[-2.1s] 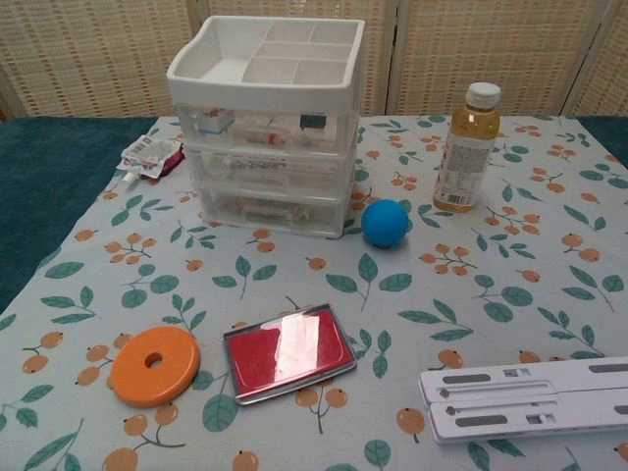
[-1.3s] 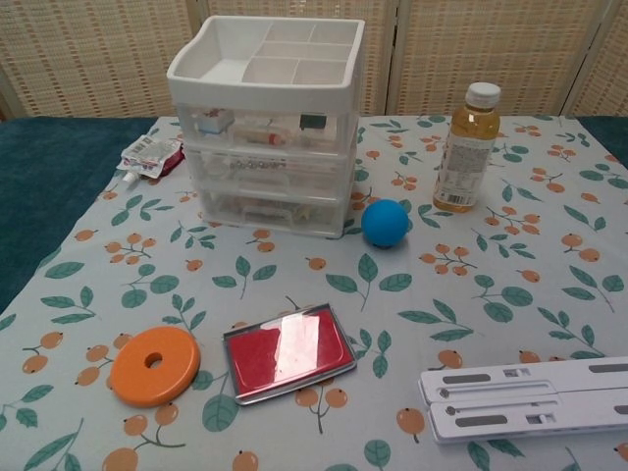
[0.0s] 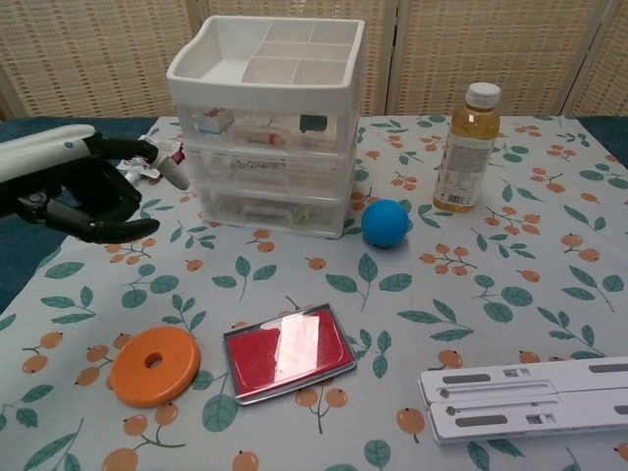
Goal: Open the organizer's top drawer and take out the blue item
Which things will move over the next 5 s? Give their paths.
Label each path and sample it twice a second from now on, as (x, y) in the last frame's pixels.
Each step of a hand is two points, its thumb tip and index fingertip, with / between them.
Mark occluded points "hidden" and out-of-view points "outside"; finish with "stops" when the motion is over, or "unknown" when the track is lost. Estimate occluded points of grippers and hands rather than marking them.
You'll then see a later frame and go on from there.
clear plastic top drawer: (266, 128) (266, 128) (266, 128) (266, 128) (266, 128) (266, 127) (267, 127) (267, 128) (265, 131) (263, 136) (260, 142)
blue and white mahjong tile: (215, 121) (215, 121) (215, 121) (215, 121) (215, 121) (215, 120) (216, 119) (215, 119) (213, 123) (211, 130) (208, 134)
five-fingered robot hand: (157, 225)/(185, 186) (263, 210)/(282, 163) (294, 172)/(284, 168) (284, 146)/(271, 155) (275, 132)/(270, 145) (272, 123)/(276, 138) (270, 117)/(280, 134) (267, 117)/(279, 135) (264, 123)/(277, 140) (259, 132)/(274, 148) (251, 151)/(265, 164)

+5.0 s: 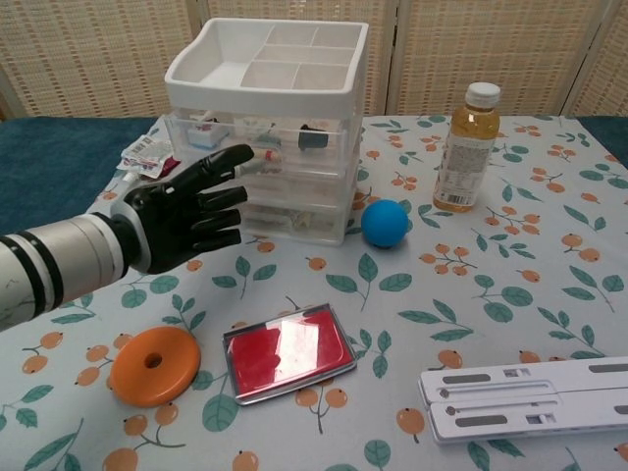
clear plastic top drawer: (260, 142) (260, 142) (260, 142) (260, 142) (260, 142) (259, 143) (254, 151) (244, 165) (237, 173) stops
blue and white mahjong tile: (208, 134) (208, 134) (208, 134) (208, 134) (208, 134) (207, 136) (199, 145) (181, 162) (176, 171) stops
five-fingered robot hand: (251, 151)/(265, 164) (201, 190)/(222, 173) (140, 161)/(163, 116) (149, 153)/(171, 96) (170, 163)/(193, 104) (183, 178)/(209, 125) (182, 184)/(203, 152) (163, 197)/(181, 171) (154, 200)/(182, 166) (141, 155)/(175, 117) (128, 127)/(160, 94)

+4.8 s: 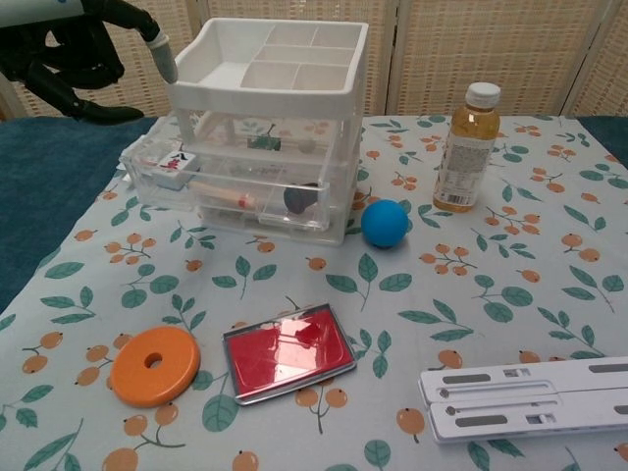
blue and white mahjong tile: (176, 170) (176, 170) (176, 172) (175, 172) (175, 172) (176, 172) (178, 170) (190, 163) (194, 162) stops
five-fingered robot hand: (141, 114)/(173, 80) (107, 146)/(140, 115) (83, 174)/(142, 138) (84, 181)/(152, 145) (89, 191)/(156, 158) (95, 205)/(155, 174) (103, 209)/(158, 179) (113, 207)/(175, 170) (98, 201)/(173, 165) (89, 198)/(165, 163) (98, 199)/(173, 165)

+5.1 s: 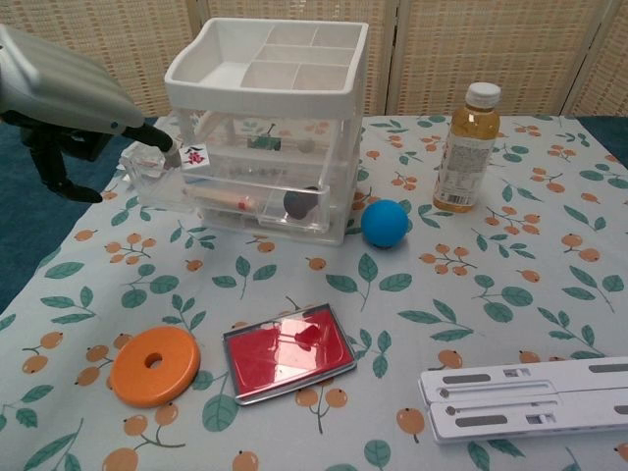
five-fingered robot hand: (101, 199)/(176, 166) (105, 201)/(183, 166) (99, 159)/(165, 127) (149, 130)/(192, 101) (192, 150)/(227, 119) (197, 165)/(231, 134) (191, 173)/(225, 143) (195, 176)/(226, 147) (201, 179)/(224, 152) (203, 180)/(218, 153) (203, 170)/(216, 141)

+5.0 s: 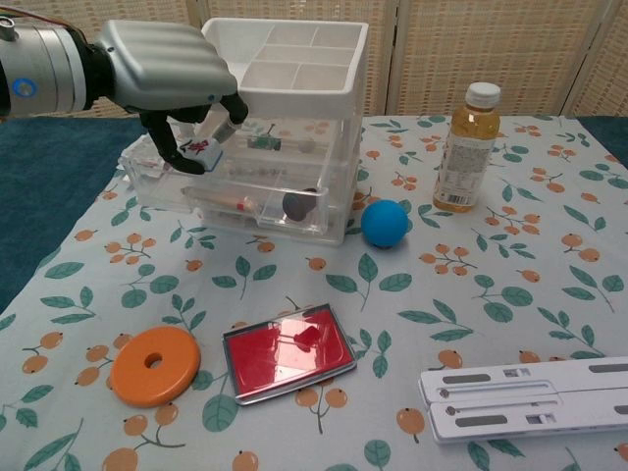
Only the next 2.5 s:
blue and white mahjong tile: (200, 155) (142, 112) (47, 144) (55, 226) (113, 268) (124, 266)
five-fingered robot hand: (203, 170)/(216, 141) (145, 130)/(155, 97) (54, 160)/(61, 129) (61, 240)/(68, 211) (90, 274)/(118, 234) outside

